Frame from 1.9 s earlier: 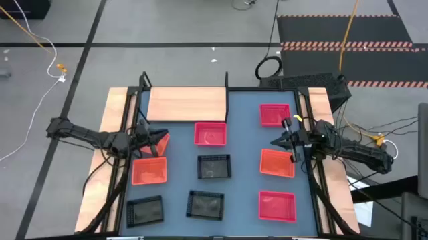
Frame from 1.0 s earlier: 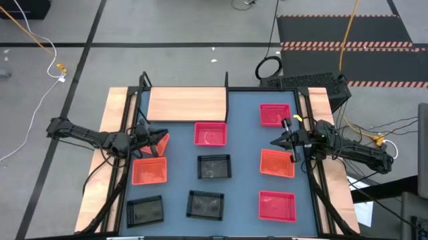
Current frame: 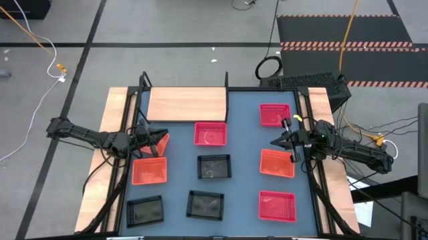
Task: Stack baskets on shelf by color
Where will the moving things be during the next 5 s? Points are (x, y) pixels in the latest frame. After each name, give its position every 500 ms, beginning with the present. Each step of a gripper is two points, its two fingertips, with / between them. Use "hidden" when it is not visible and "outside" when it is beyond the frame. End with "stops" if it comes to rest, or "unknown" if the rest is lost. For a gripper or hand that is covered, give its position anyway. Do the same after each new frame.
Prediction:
robot's left gripper: (168, 130)/(169, 132) (168, 130)/(169, 131) (168, 130)/(169, 132) (168, 130)/(169, 131) (164, 124)/(165, 125) (167, 128)/(168, 130) (165, 113)/(166, 114) (174, 136)/(174, 138) (169, 130)/(174, 137) (166, 141)/(171, 145) (164, 142)/(168, 146)
robot's right gripper: (270, 144)/(270, 144) (271, 144)/(271, 144) (273, 140)/(273, 140) (270, 136)/(270, 136) (277, 118)/(277, 118) (264, 122)/(264, 122) (261, 120)/(261, 120) (268, 135)/(268, 135) (270, 133)/(270, 133) (262, 135)/(261, 133) (261, 123)/(262, 118)

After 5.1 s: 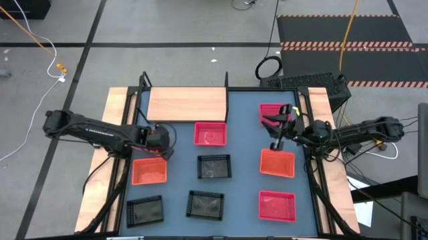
orange plastic basket: (152, 143) (164, 146) (169, 132) (161, 108) (159, 99) (159, 100) (160, 102) (160, 100) (160, 99) (160, 99) (153, 100)
robot's left gripper: (166, 143)/(169, 146) (173, 156)/(173, 157) (177, 133)/(177, 134) (170, 115)/(170, 116) (167, 113)/(167, 113) (159, 117)/(159, 118) (162, 113)/(162, 115) (157, 105)/(159, 111) (157, 105)/(159, 111) (159, 108)/(160, 111) (159, 112)/(159, 113)
robot's right gripper: (262, 120)/(263, 115) (266, 117)/(267, 113) (272, 114)/(273, 111) (272, 114)/(273, 111) (270, 115)/(272, 111) (270, 110)/(272, 107) (268, 111)/(270, 108) (270, 110)/(271, 107) stops

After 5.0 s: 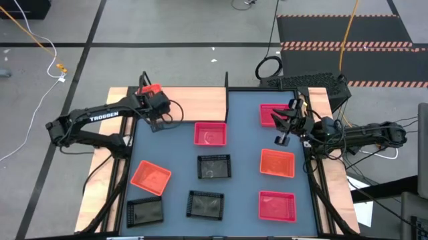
pink plastic basket: (210, 134) (210, 134) (210, 134) (210, 134) (210, 134) (210, 134) (210, 134) (212, 133) (213, 132) (198, 102) (186, 97)
robot's left gripper: (159, 112)/(159, 113) (160, 116)/(160, 116) (160, 113)/(160, 115) (158, 112)/(158, 114) (172, 106)/(172, 108) (200, 126)/(198, 130) (197, 129)/(191, 133) (197, 131)/(197, 132) (197, 130)/(197, 130) (185, 109)/(185, 109) (175, 108)/(175, 108)

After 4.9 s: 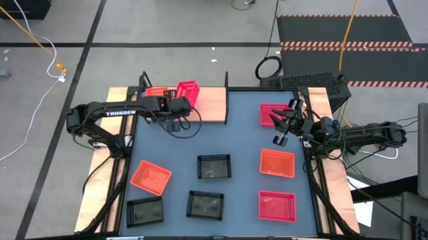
robot's left gripper: (177, 109)/(177, 109) (176, 107)/(176, 108) (178, 111)/(178, 111) (176, 111)/(176, 114) (178, 112)/(178, 115) (180, 115)/(180, 117) (180, 114)/(180, 116) (180, 111)/(180, 113) (182, 114)/(181, 115) (181, 111)/(181, 114) (170, 101)/(172, 108)

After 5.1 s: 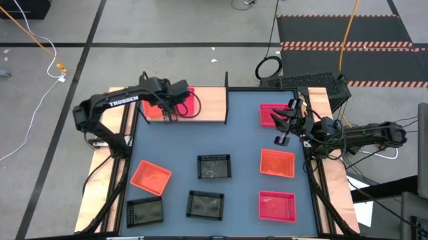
robot's left gripper: (167, 101)/(169, 108) (160, 103)/(162, 110) (163, 104)/(166, 110) (163, 108)/(165, 114) (164, 110)/(165, 113) (162, 115)/(163, 117) (161, 112)/(161, 114) (161, 113)/(161, 115) (158, 112)/(158, 114) (166, 106)/(167, 111) (193, 144)/(190, 151)

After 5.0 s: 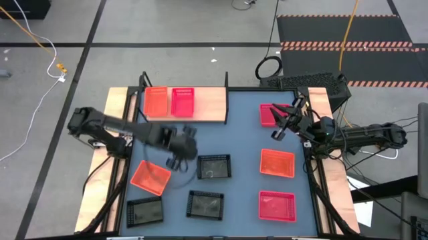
black plastic basket: (214, 167) (214, 166) (216, 165) (218, 164) (221, 162) (216, 128) (212, 111) (209, 103) stops
robot's left gripper: (194, 146)/(191, 153) (202, 166)/(197, 169) (202, 161)/(198, 163) (203, 166)/(203, 167) (206, 168)/(206, 168) (203, 136)/(203, 136) (205, 103)/(205, 103) (205, 109)/(205, 109) (207, 111)/(207, 113) (207, 107)/(209, 113) (176, 133)/(176, 138)

